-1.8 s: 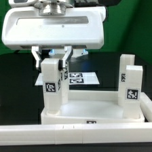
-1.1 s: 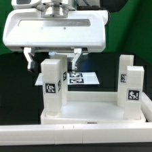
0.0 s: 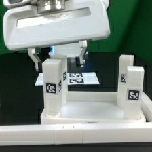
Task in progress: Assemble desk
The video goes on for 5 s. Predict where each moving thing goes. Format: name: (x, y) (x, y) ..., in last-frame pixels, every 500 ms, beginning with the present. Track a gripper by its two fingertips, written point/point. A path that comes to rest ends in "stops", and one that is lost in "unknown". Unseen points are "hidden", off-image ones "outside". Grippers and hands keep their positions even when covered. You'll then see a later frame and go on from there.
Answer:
white desk leg: (52, 87) (52, 87) (54, 88) (57, 88) (60, 89) (61, 90) (61, 90) (60, 90) (60, 89) (60, 89) (61, 90)
white desk top with attached legs: (93, 108) (93, 108) (94, 108) (97, 108) (100, 108) stops
gripper: (44, 70)/(76, 66) (40, 67)/(72, 63) (35, 76)/(67, 73) (44, 75)/(58, 75) (53, 76)/(58, 78) (57, 76)/(58, 80) (51, 77)/(72, 79) (43, 77)/(76, 73) (52, 76)/(66, 75) (59, 75)/(64, 77) (60, 75)/(68, 77)

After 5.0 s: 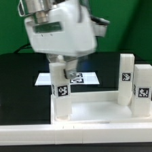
white desk leg: (61, 90) (62, 90) (62, 91) (61, 91) (59, 91) (64, 92) (65, 92) (65, 92) (63, 92) stops
gripper: (60, 75)/(68, 77) (50, 78)/(79, 77) (51, 78)/(83, 73) (56, 77)/(71, 76) (53, 77)/(61, 79) (54, 79)/(68, 79) (49, 81)/(81, 78) (51, 79)/(81, 74) (55, 78)/(71, 77) (57, 77)/(64, 80) (54, 78)/(80, 79)

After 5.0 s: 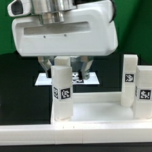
gripper: (54, 78)/(80, 79) (50, 81)/(84, 78) (45, 82)/(72, 77) (51, 81)/(66, 79) (54, 79)/(64, 81) (52, 78)/(69, 81) (51, 78)/(83, 77) (47, 80)/(79, 73) (54, 78)/(70, 76) (57, 75)/(70, 77) (64, 75)/(71, 79)

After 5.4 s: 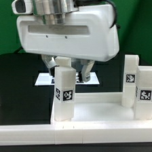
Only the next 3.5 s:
gripper: (57, 76)/(81, 80) (52, 79)/(84, 79) (47, 82)/(78, 76) (53, 80)/(69, 78) (55, 78)/(67, 80) (57, 78)/(65, 81) (64, 77)/(60, 81) (63, 77)/(58, 81)

